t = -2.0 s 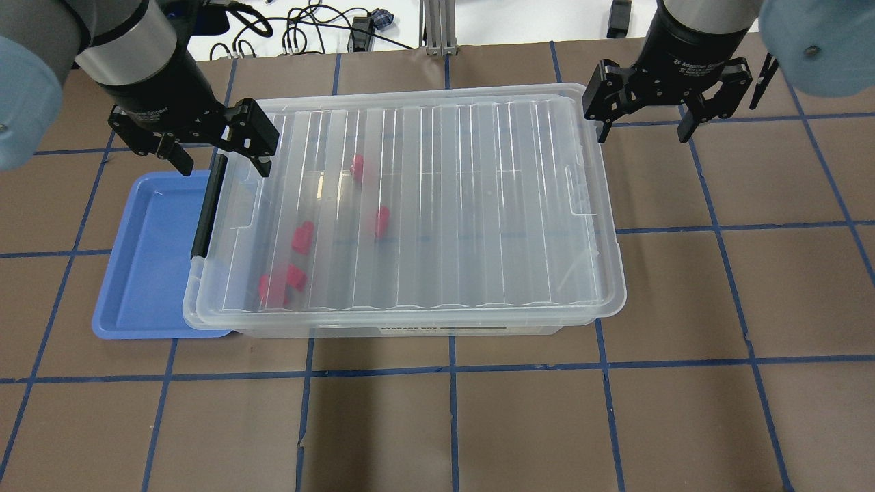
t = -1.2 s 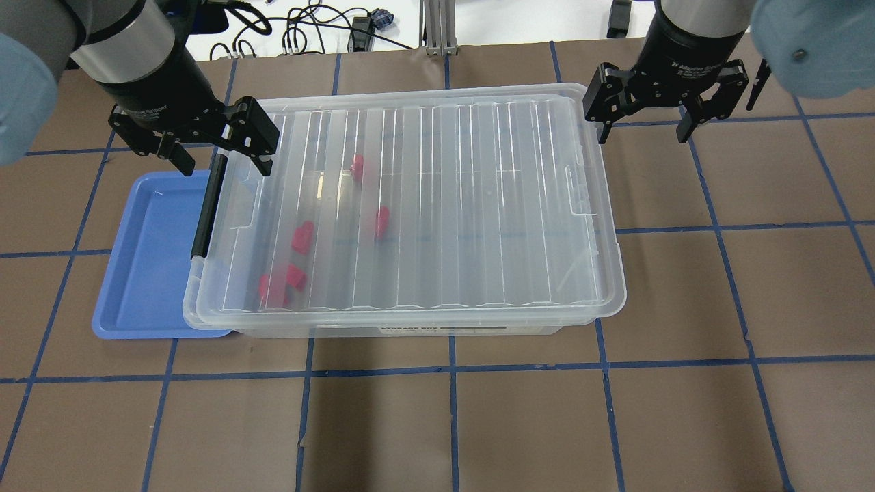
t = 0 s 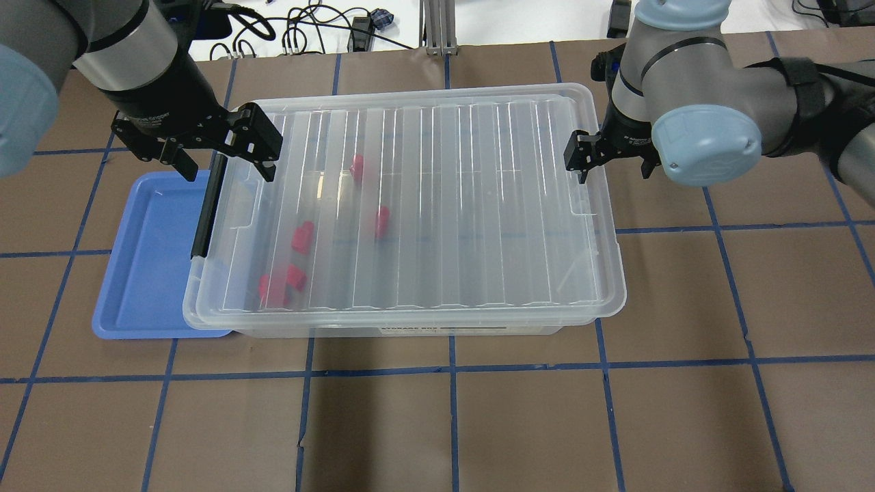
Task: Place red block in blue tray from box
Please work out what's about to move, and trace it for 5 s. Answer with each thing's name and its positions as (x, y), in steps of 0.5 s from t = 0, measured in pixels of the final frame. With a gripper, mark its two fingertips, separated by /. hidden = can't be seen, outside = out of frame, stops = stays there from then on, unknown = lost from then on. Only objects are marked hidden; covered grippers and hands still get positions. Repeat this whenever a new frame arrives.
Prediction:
clear plastic box lid: (407, 205) (442, 204) (477, 202) (510, 201) (529, 200) (544, 200) stops
robot's left gripper: (202, 174)/(272, 173) (203, 173)/(273, 173) (204, 174)/(274, 173) (214, 174)/(282, 174) (231, 176)/(295, 175) (243, 186)/(301, 191) (254, 202)/(305, 213) (264, 223)/(314, 228) (272, 227)/(322, 230) (279, 225)/(326, 231) (282, 227)/(328, 232)
robot's right gripper: (585, 176)/(643, 172) (618, 175)/(678, 167) (655, 170)/(716, 162) (690, 166)/(754, 158) (713, 166)/(778, 159) (723, 167)/(788, 159) (726, 168)/(791, 159) (732, 146)/(802, 136) (675, 115)/(749, 103) (618, 126)/(691, 123) (616, 131)/(690, 128)

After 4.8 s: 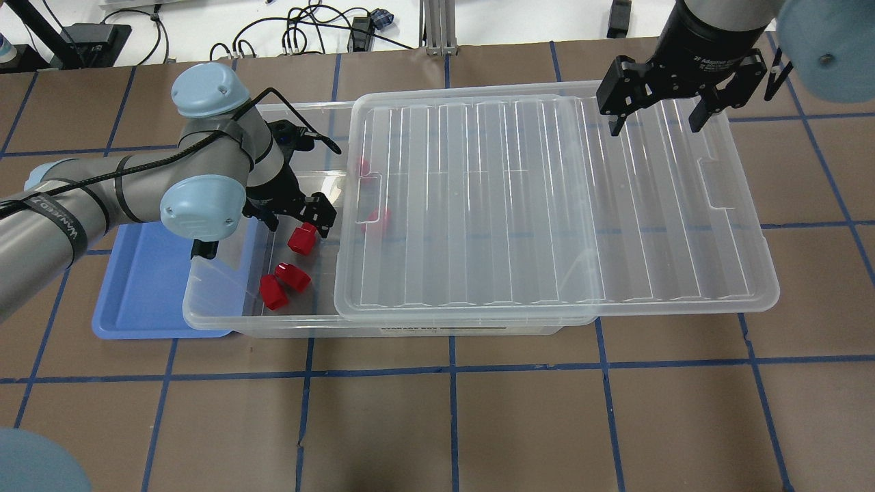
clear plastic box lid: (547, 200) (547, 200) (547, 200) (547, 200) (547, 200) (547, 200) (547, 200) (547, 200) (547, 200) (543, 200) (526, 200)
red block: (302, 238) (302, 238) (302, 238) (308, 240) (308, 230) (301, 209) (262, 201) (195, 205) (148, 216) (168, 243) (179, 251)
robot's left gripper: (280, 226)/(327, 231) (284, 227)/(330, 232) (291, 232)/(335, 238) (298, 239)/(331, 243) (306, 232)/(322, 234) (298, 205)/(316, 204) (249, 182)/(269, 179) (155, 199)/(173, 196) (152, 224)/(168, 224) (155, 240)/(178, 240) (108, 208)/(156, 208)
robot's right gripper: (616, 129)/(689, 126) (617, 131)/(691, 128) (619, 130)/(693, 126) (625, 128)/(699, 124) (639, 129)/(713, 122) (685, 108)/(761, 104) (778, 123)/(852, 117) (775, 170)/(839, 161) (758, 196)/(818, 189) (752, 199)/(812, 191) (733, 198)/(791, 190)

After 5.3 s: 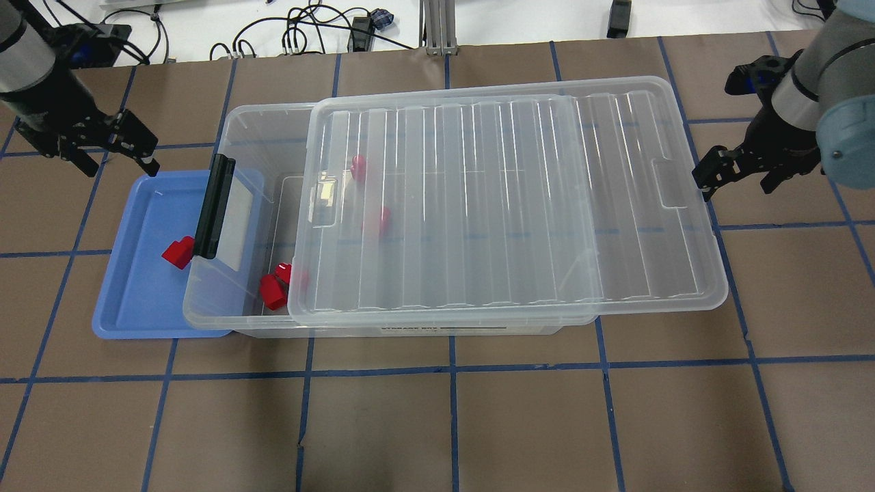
clear plastic box lid: (499, 202) (442, 205) (425, 205) (415, 206) (405, 206) stops
robot's left gripper: (103, 172)/(159, 171) (176, 158)/(244, 154) (206, 161)/(276, 152) (192, 151)/(261, 149) (193, 149)/(263, 147) (197, 153)/(266, 151) (201, 156)/(269, 155) stops
robot's right gripper: (703, 194)/(762, 188) (647, 194)/(706, 189) (616, 196)/(674, 187) (613, 181)/(671, 171) (600, 131)/(669, 122) stops

